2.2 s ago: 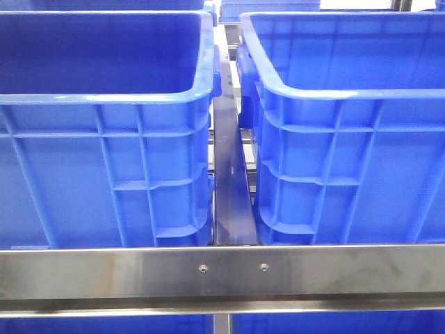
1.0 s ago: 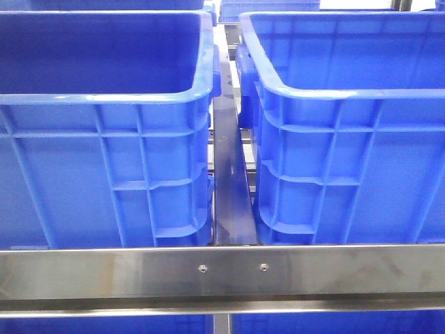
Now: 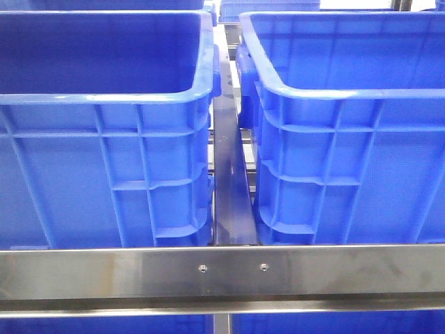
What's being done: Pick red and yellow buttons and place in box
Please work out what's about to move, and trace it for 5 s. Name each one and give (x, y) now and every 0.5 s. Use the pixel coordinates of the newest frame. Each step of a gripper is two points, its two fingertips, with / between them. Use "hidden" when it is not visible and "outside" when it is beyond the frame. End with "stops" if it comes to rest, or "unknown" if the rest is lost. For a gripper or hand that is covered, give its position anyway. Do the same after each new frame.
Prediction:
left gripper: outside outside (56, 70)/(12, 71) (99, 115)/(43, 117) (103, 138)/(52, 140) (104, 151)/(62, 152) (100, 150)/(68, 151) (93, 134)/(67, 134) (80, 71)/(53, 68) outside outside

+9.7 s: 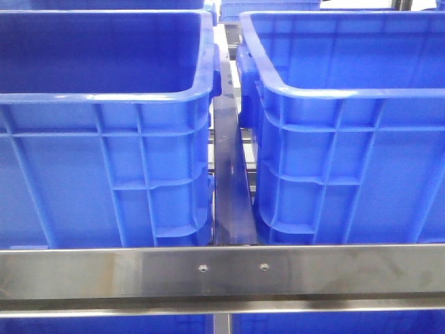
red push button: hidden hidden hidden hidden (384, 27) (375, 57) (366, 88) hidden hidden hidden hidden
right gripper: outside outside outside outside (380, 4)/(395, 34) (373, 38)/(386, 66) (364, 74)/(375, 99) (362, 82)/(373, 112) (367, 74)/(380, 116) (387, 54)/(403, 99) outside

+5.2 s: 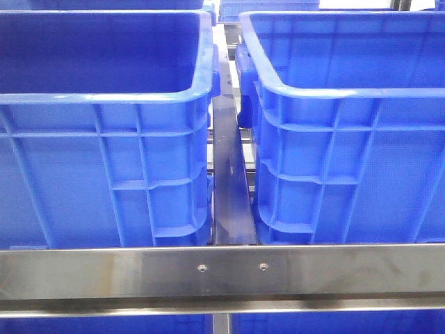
left gripper: outside outside outside outside outside outside outside (1, 36)/(0, 36) (9, 74)/(0, 74) (16, 114)/(0, 115) (15, 120)/(0, 121)

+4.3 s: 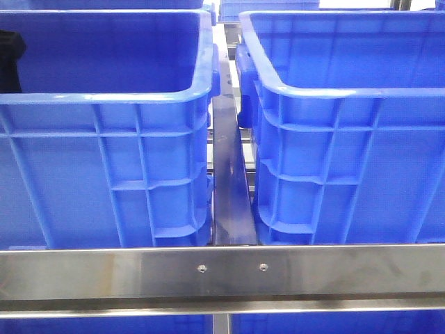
yellow push button: hidden hidden hidden (13, 85) (2, 29) hidden hidden hidden hidden hidden hidden
left gripper: (17, 111)/(0, 113) (16, 118)/(0, 118) (15, 124)/(0, 124) (11, 111)/(0, 111) (1, 38)/(0, 40) outside outside outside outside outside outside

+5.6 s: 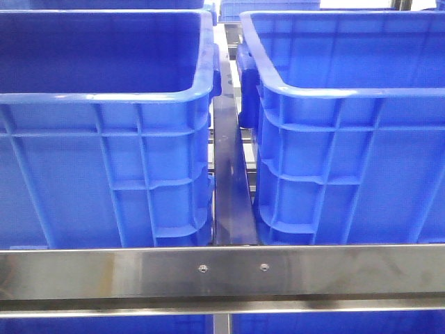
yellow push button: hidden hidden hidden hidden hidden (196, 0) (295, 4) (378, 47) (391, 74) (394, 79) (383, 84)
right gripper: outside outside outside outside outside (219, 0)/(224, 0) (306, 0)/(313, 7) (375, 32)/(385, 56) (385, 60)/(395, 87) (389, 68)/(398, 93) (380, 74)/(389, 98)

